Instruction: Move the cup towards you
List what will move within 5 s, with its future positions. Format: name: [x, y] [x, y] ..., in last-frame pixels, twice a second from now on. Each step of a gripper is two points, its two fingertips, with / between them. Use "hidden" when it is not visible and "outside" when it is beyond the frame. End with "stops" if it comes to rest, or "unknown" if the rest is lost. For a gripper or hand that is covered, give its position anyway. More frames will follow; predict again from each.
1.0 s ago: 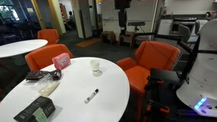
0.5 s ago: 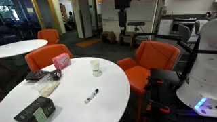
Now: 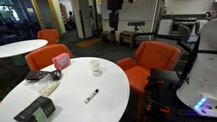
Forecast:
white paper cup: [95, 66] [95, 66] [95, 66] [95, 66] [95, 66] [95, 66] [95, 66] [97, 67] [99, 67] [105, 74] [110, 78]
gripper: [115, 31]/[113, 35] [99, 39]/[95, 44] [95, 50]/[91, 56] [95, 58]/[91, 64] [95, 61]/[92, 67] [95, 64]/[93, 68] [94, 65]/[94, 66] [93, 63]/[92, 63] [97, 67]/[97, 67] [104, 74]/[104, 74] [109, 77]/[108, 78]

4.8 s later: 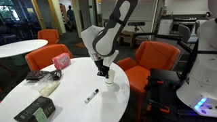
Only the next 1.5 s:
gripper: [107, 77]/[107, 78] [109, 77]/[109, 77] [111, 72]/[107, 77] [112, 64]/[106, 72]

